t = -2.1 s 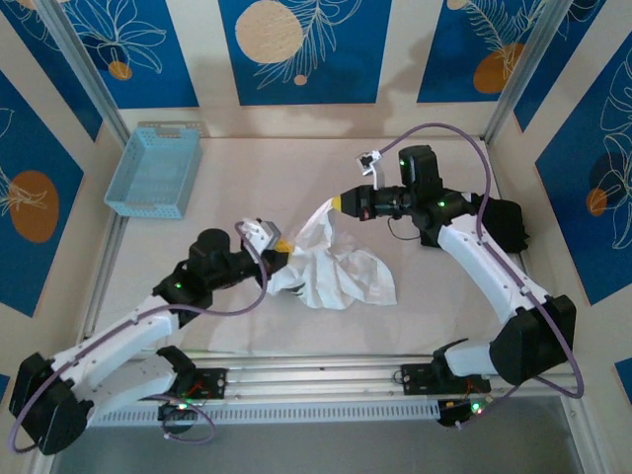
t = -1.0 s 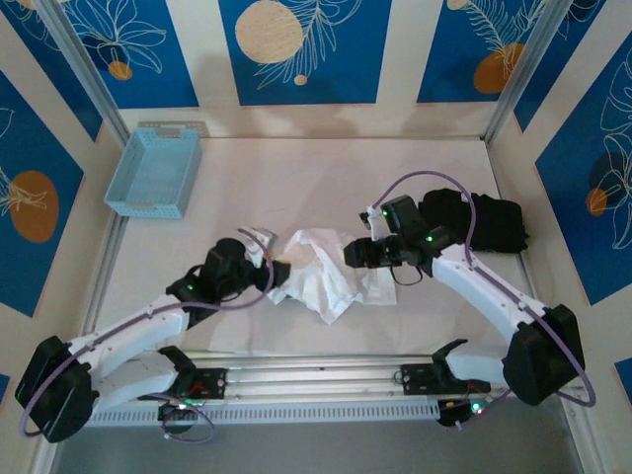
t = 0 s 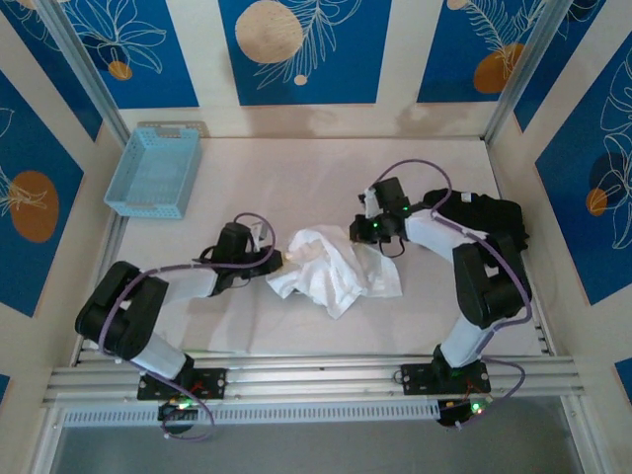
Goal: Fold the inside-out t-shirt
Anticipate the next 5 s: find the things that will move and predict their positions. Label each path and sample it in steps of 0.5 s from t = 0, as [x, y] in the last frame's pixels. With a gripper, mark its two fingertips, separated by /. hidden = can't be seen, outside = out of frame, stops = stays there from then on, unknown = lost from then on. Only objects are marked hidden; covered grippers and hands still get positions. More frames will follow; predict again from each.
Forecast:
white t-shirt: [331, 268] [318, 184] [319, 208] [321, 236] [317, 241] [313, 246] [310, 252] [310, 262] [312, 263] [315, 260] [317, 258]
robot's left gripper: [283, 255]/[283, 255] [255, 169]/[258, 170] [244, 249]/[264, 251] [266, 257]/[285, 263] [285, 235]/[285, 235] [280, 236]/[280, 236] [264, 209]/[264, 209] [268, 212]/[277, 216] [278, 235]/[296, 247] [317, 241]/[324, 247] [313, 227]/[313, 228]
robot's right gripper: [356, 232]/[357, 232] [380, 172]/[383, 172] [357, 249]/[374, 246] [326, 255]/[346, 245] [327, 244]/[346, 231] [315, 243]/[321, 237] [322, 227]/[323, 226] [319, 227]/[320, 227] [321, 226]/[321, 226] [326, 222]/[326, 222] [344, 206]/[351, 205]

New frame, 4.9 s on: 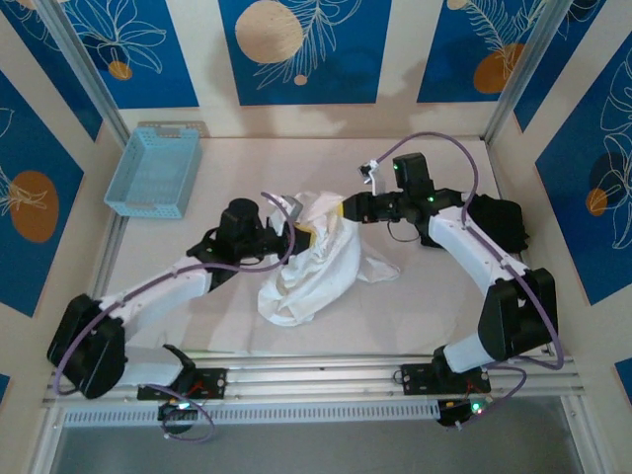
robot's left gripper: [316, 231]/[316, 232] [308, 230]/[308, 230] [306, 230]/[306, 230] [282, 232]/[284, 233] [273, 240]/[289, 249] [302, 229]/[317, 238] [315, 225]/[315, 225] [305, 228]/[305, 228] [278, 225]/[294, 232] [301, 239]/[310, 249] [313, 234]/[321, 242]
robot's right gripper: [342, 208]/[347, 208] [342, 236]/[357, 229] [328, 245]/[331, 244] [342, 229]/[342, 229] [336, 225]/[337, 225] [339, 224]/[339, 224] [359, 217]/[360, 217] [353, 219]/[353, 219] [332, 225]/[333, 225] stops

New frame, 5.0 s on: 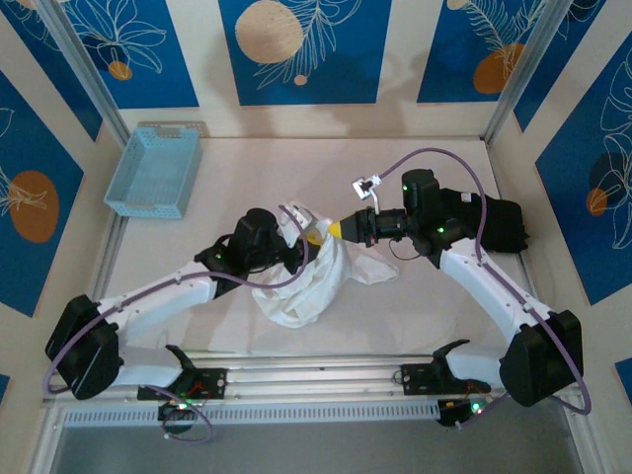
robot's left gripper: [315, 235]/[321, 241] [309, 225]/[309, 225] [282, 211]/[282, 211] [285, 211]/[285, 211] [289, 211]/[289, 211] [289, 212]/[289, 212] [289, 213]/[289, 213] [277, 214]/[277, 214] [267, 221]/[267, 221] [269, 232]/[269, 233] [272, 228]/[272, 228]
robot's right gripper: [331, 224]/[331, 224] [339, 220]/[340, 219] [339, 206]/[340, 205] [354, 208]/[361, 205] [320, 247]/[334, 237] [306, 258]/[318, 247] [309, 242]/[312, 239] [343, 215]/[344, 215] [342, 211]/[343, 211] [323, 221]/[324, 221] [286, 256]/[295, 247]

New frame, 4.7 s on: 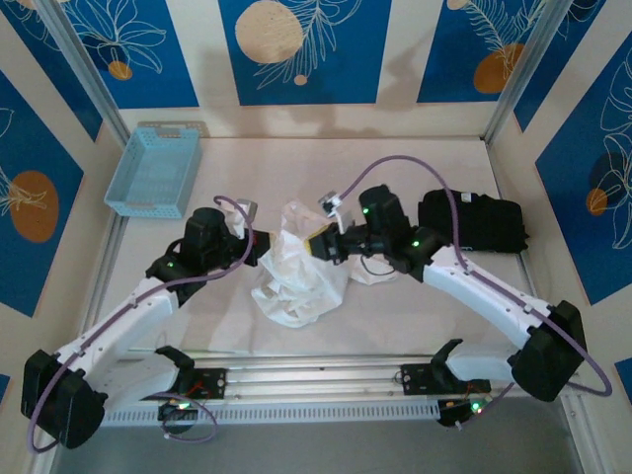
robot's left gripper: [271, 233]/[271, 233] [273, 228]/[273, 228] [273, 228]/[273, 228] [273, 228]/[273, 228] [266, 222]/[266, 222] [255, 231]/[263, 233] [268, 247]/[275, 248] [273, 249]/[283, 250] [282, 244]/[282, 244] [278, 234]/[278, 234] [257, 237]/[257, 237]
robot's right gripper: [308, 238]/[312, 235] [285, 255]/[294, 247] [293, 243]/[301, 237] [293, 244]/[300, 238] [300, 235]/[301, 235] [293, 230]/[294, 230] [291, 230]/[291, 229] [291, 229]/[291, 229] [295, 224]/[295, 224] [309, 222]/[309, 222] [327, 217]/[327, 217]

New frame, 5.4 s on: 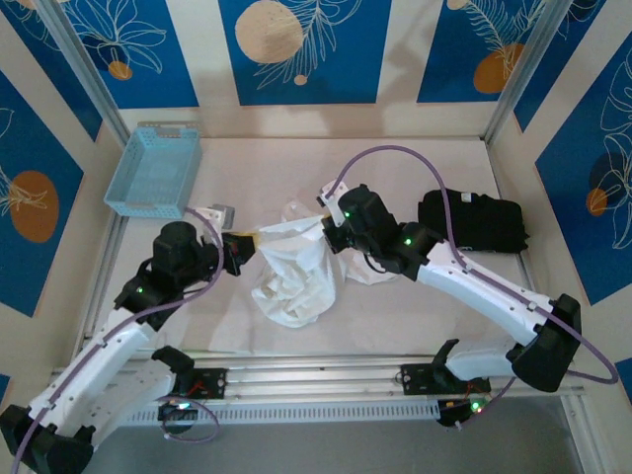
robot's left gripper: [254, 234]/[254, 234] [255, 256]/[266, 259] [267, 236]/[288, 244] [284, 227]/[294, 229] [292, 229]/[295, 230] [266, 200]/[266, 200] [305, 271]/[305, 271] [335, 322]/[335, 322] [331, 319]/[331, 319] [323, 257]/[323, 257] [319, 254]/[326, 256]
robot's right gripper: [335, 212]/[336, 211] [338, 227]/[338, 227] [331, 232]/[332, 231] [334, 234]/[334, 234] [336, 232]/[337, 232] [359, 207]/[359, 207] [383, 230]/[383, 229] [394, 279]/[395, 279] [390, 282]/[391, 282] [375, 235]/[376, 235] [368, 231]/[368, 231]

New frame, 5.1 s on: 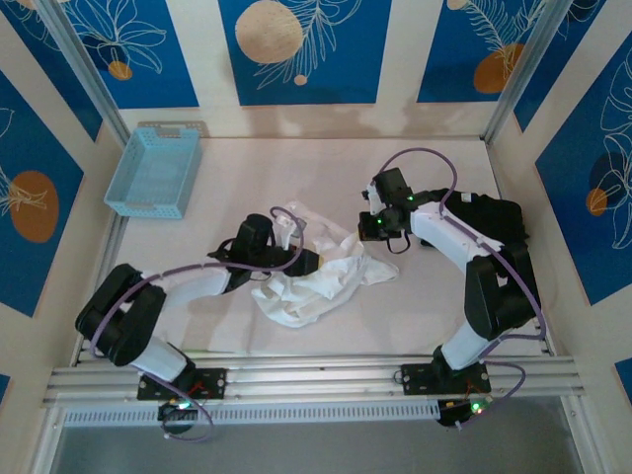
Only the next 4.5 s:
white t-shirt: [319, 268] [319, 268] [319, 268] [318, 267] [311, 264] [307, 262] [305, 262] [298, 241] [290, 236] [281, 240]
robot's left gripper: [316, 256]/[325, 259] [316, 266]/[329, 274] [323, 265]/[331, 269] [324, 261]/[325, 262] [241, 218]/[241, 218] [228, 216]/[228, 216] [225, 213]/[226, 213] [212, 190]/[213, 190] [128, 106]/[128, 106] [158, 165]/[158, 165]
robot's right gripper: [368, 231]/[368, 231] [367, 229]/[368, 229] [367, 228]/[368, 228] [367, 227]/[368, 227] [353, 229]/[366, 228] [383, 254]/[402, 255] [395, 263]/[409, 265] [419, 219]/[420, 219] [467, 148]/[467, 148] [386, 217]/[387, 217]

